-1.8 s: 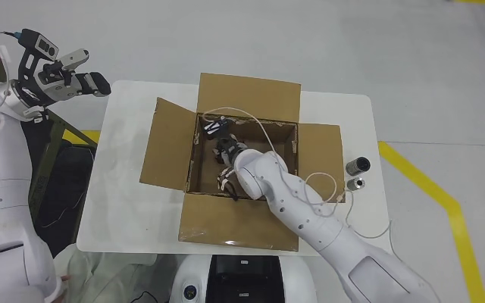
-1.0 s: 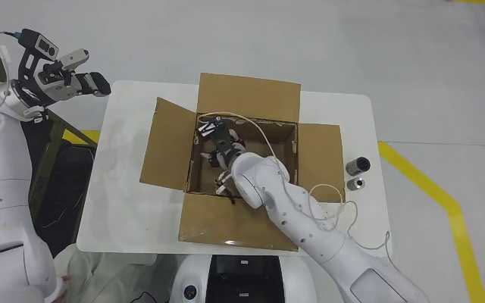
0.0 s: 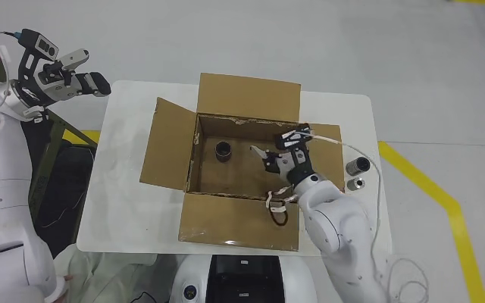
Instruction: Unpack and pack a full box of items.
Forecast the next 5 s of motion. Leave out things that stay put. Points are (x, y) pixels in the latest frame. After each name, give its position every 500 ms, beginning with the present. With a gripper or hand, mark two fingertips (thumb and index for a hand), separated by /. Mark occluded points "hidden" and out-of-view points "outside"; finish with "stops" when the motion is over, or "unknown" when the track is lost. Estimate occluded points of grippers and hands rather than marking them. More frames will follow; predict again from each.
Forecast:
small silver cylinder: (355, 184) hidden hidden hidden (355, 184) (355, 184) (355, 184) (355, 184) (355, 184) (360, 182) (365, 180)
robot's right gripper: (252, 147)/(297, 132) (294, 152)/(342, 147) (307, 156)/(357, 154) (307, 155)/(357, 154) (354, 162)/(404, 172) (353, 177)/(398, 188) (346, 181)/(382, 189) (349, 178)/(375, 185) (349, 177)/(370, 183) (359, 178)/(369, 180) (366, 174)/(377, 177)

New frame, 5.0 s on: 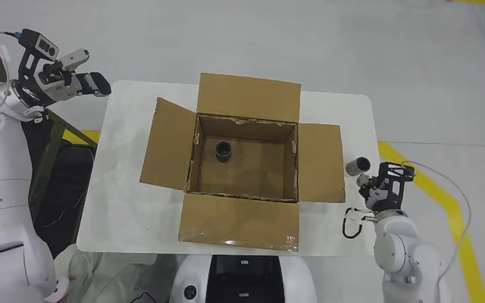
small silver cylinder: (365, 180) (363, 166) (327, 153) (287, 149) (260, 149) hidden hidden hidden hidden (244, 156) (244, 156)
robot's right gripper: (366, 174)/(377, 177) (368, 159)/(382, 160) (330, 144)/(343, 143) (279, 143)/(292, 140) (254, 141)/(265, 137) (243, 142)/(253, 139) (241, 144)/(251, 141) (240, 149)/(249, 145) (233, 152)/(255, 143) (236, 146)/(264, 135) (262, 138)/(301, 127)

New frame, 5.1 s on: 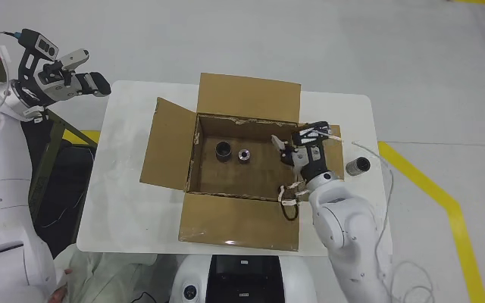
dark metal cylinder: (358, 166) hidden (358, 166) (358, 166) (357, 165) (357, 165) (356, 164) (368, 151) (364, 141) (324, 146) (294, 153)
robot's right gripper: (273, 136)/(311, 127) (332, 133)/(372, 135) (368, 143)/(405, 153) (357, 154)/(393, 164) (347, 158)/(384, 168) (346, 158)/(377, 167) (352, 157)/(368, 161) (366, 147)/(384, 151) (364, 129)/(385, 132) (315, 141)/(335, 138) (281, 151)/(299, 145)

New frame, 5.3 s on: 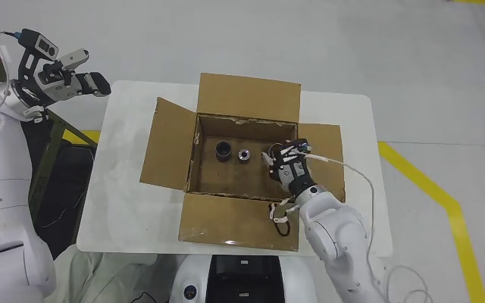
dark metal cylinder: (277, 153) (264, 153) (265, 155) stops
robot's right gripper: (266, 150)/(284, 144) (253, 146)/(269, 140) (258, 150)/(274, 145) (257, 153)/(273, 148) (249, 155)/(285, 144) (246, 158)/(283, 145) (260, 160)/(292, 145) (298, 175)/(317, 160) (349, 166)/(351, 163) (356, 162)/(354, 162) (355, 161)/(354, 163)

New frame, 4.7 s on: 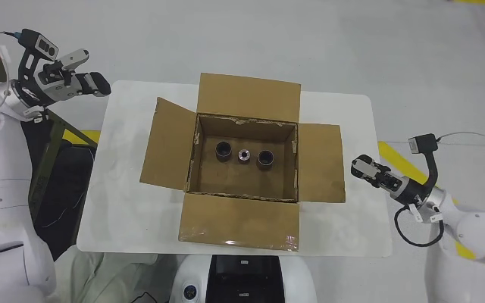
robot's right gripper: (356, 162)/(354, 162) (355, 152)/(356, 163) (337, 153)/(338, 172) (334, 162)/(333, 174) (321, 172)/(318, 174) (273, 183)/(282, 179) (250, 187)/(270, 183) (265, 180)/(276, 173) (330, 148)/(325, 156) (350, 139)/(338, 150) (350, 139)/(338, 150)

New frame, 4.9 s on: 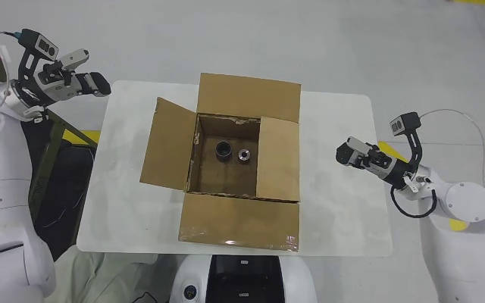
robot's left gripper: (111, 79)/(81, 50) (149, 102)/(132, 77) (168, 109)/(156, 86) (189, 111)/(183, 90) (208, 115)/(208, 95) (216, 119)/(228, 104) (216, 116)/(232, 108) (198, 86)/(204, 66) (186, 69)/(190, 42) (195, 75)/(205, 46) (207, 78)/(216, 43)

